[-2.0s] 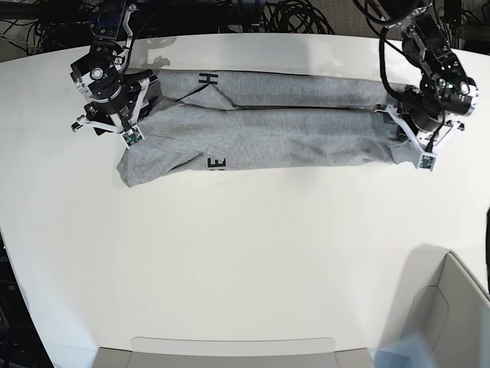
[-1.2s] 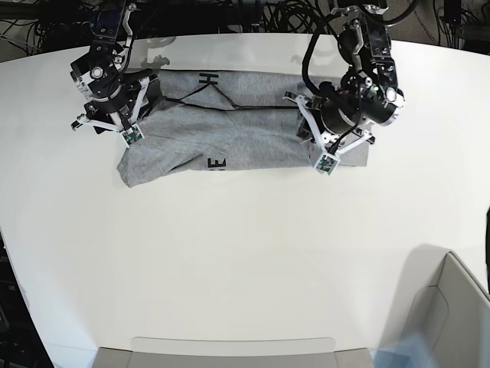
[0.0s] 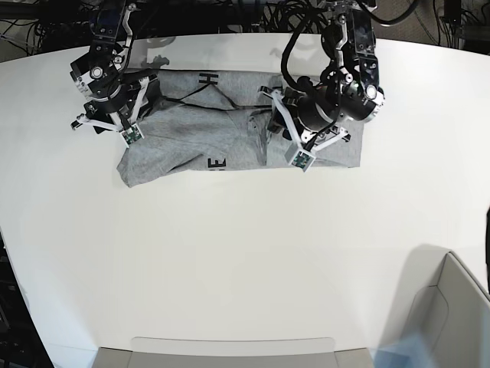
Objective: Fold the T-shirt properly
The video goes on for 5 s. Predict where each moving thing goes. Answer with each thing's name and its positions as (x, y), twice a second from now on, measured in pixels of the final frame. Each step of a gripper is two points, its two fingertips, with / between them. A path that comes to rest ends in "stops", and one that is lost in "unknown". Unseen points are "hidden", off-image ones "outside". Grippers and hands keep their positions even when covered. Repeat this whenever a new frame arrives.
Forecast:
grey T-shirt with black lettering: (235, 123) (235, 123) (235, 123) (232, 123) (233, 124) (239, 127) (232, 135) (209, 146) (226, 145) (238, 144) (244, 142)
robot's left gripper: (281, 128)/(271, 121) (297, 115)/(296, 115) (296, 114)/(295, 114) (288, 106)/(287, 106) (289, 106)/(288, 106) (288, 106)/(287, 106) (291, 107)/(290, 107) (325, 106)/(324, 105) (358, 94)/(357, 94) (353, 89)/(352, 88) (351, 90)/(350, 90)
robot's right gripper: (130, 120)/(113, 128) (133, 142)/(115, 150) (115, 147)/(98, 148) (115, 128)/(101, 128) (140, 132)/(126, 134) (163, 142)/(157, 143) (145, 160)/(142, 161) (104, 182)/(101, 182) (191, 174)/(187, 174) (249, 164)/(245, 166) (277, 150)/(274, 153)

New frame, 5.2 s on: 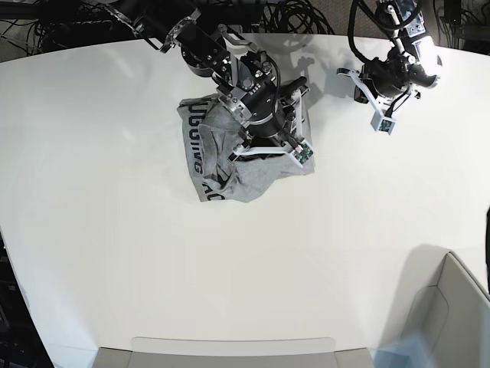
robot's left gripper: (350, 90)/(349, 90) (350, 91)/(349, 90) (346, 92)/(345, 91) (346, 92)/(345, 91) (346, 92)/(345, 91) (345, 91)/(344, 91) (345, 91)/(344, 91) (346, 90)/(344, 90) (345, 90)/(344, 90) (345, 90)/(344, 89) (337, 87)/(336, 87)
robot's right gripper: (284, 144)/(272, 154) (305, 158)/(284, 180) (232, 142)/(210, 158) (230, 161)/(228, 162) (286, 192)/(285, 194) (271, 174)/(269, 176) (254, 140)/(249, 145) (254, 125)/(241, 137) (250, 126)/(250, 127) (291, 113)/(291, 113) (324, 103)/(324, 104)

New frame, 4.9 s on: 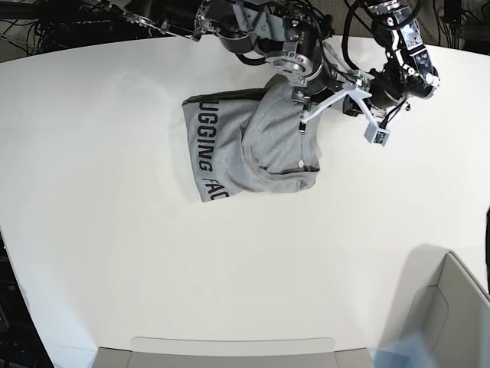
grey T-shirt with black lettering: (253, 138) (255, 136) (253, 139) (253, 139) (253, 139) (252, 144) (255, 166) (265, 183) (273, 186) (305, 202) (325, 209)
robot's left gripper: (337, 87)/(337, 87) (338, 87)/(337, 86) (348, 93)/(347, 93) (336, 118)/(335, 117) (286, 94)/(285, 93) (271, 91)/(271, 90) (304, 145)/(304, 145) (294, 221)/(294, 220) (228, 179)/(228, 179) (252, 147)/(252, 147) (320, 167)/(320, 167)
robot's right gripper: (321, 104)/(321, 105) (329, 104)/(329, 105) (325, 102)/(320, 115) (233, 162)/(233, 162) (160, 166)/(160, 166) (132, 149)/(132, 149) (112, 123)/(112, 123) (111, 116)/(111, 116) (84, 130)/(83, 130) (84, 129)/(84, 129) (89, 131)/(88, 131)

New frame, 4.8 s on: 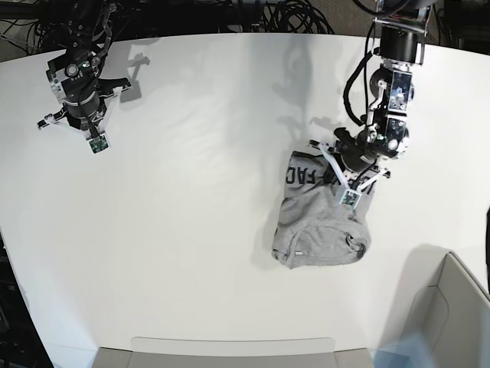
grey T-shirt with black lettering: (325, 211) (325, 206) (325, 206) (355, 202) (372, 195) (377, 191) stops
robot's left gripper: (320, 164)/(320, 164) (317, 220)/(316, 220) (315, 212)/(315, 212) (349, 197)/(348, 197) (367, 195)/(366, 195) (390, 201)/(390, 201) (398, 164)/(398, 164) (396, 148)/(395, 148) (389, 106)/(389, 106) (407, 45)/(406, 44) (413, 0)/(413, 0)
robot's right gripper: (89, 127)/(89, 127) (89, 128)/(88, 128) (89, 125)/(89, 125) (89, 126)/(89, 126) (88, 133)/(88, 133) (86, 138)/(85, 138) (86, 137)/(86, 137) (88, 129)/(88, 129) (88, 99)/(88, 99) (85, 44)/(85, 44) (65, 24)/(65, 24)

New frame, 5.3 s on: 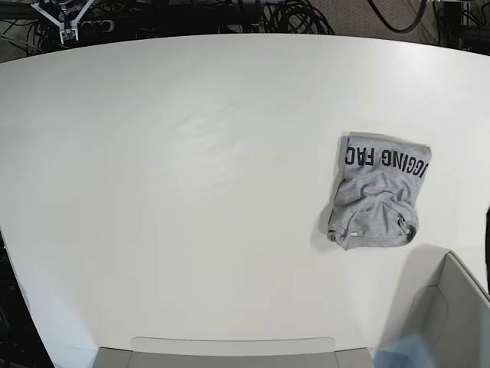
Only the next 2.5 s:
robot's right gripper: (69, 9)/(68, 9) (86, 2)/(86, 2) (100, 12)/(99, 12) outside outside (104, 5)/(104, 5)

